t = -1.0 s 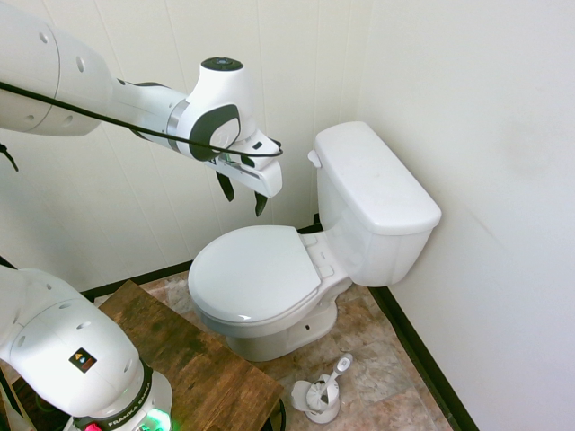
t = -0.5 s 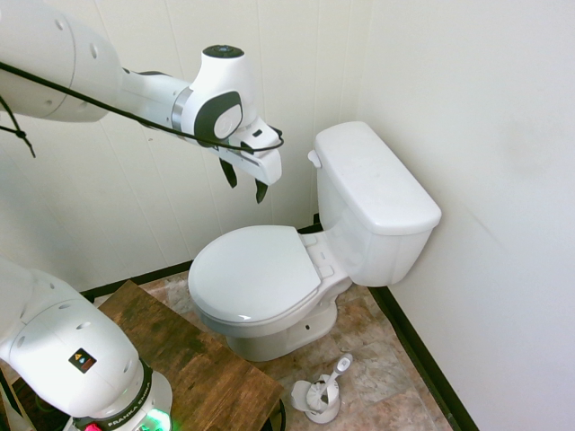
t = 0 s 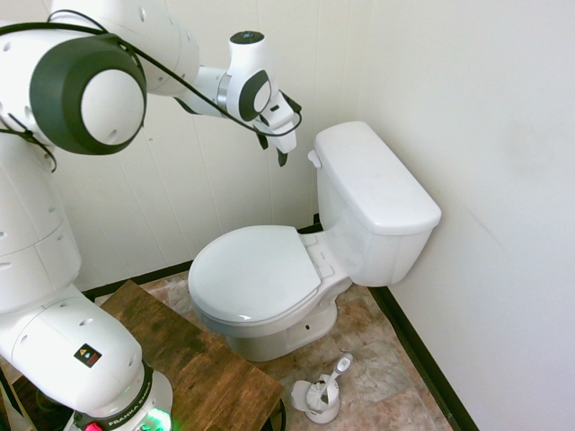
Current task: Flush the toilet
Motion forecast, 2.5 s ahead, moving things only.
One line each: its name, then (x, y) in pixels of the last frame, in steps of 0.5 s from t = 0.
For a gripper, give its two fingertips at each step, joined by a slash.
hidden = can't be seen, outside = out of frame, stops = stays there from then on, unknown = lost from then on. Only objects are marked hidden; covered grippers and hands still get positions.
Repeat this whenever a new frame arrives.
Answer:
robot gripper: (265, 149)/(281, 166) (284, 139)/(296, 155) (302, 140)/(310, 153) (310, 144)/(316, 155) (311, 149)/(316, 159) (313, 153)/(317, 162)

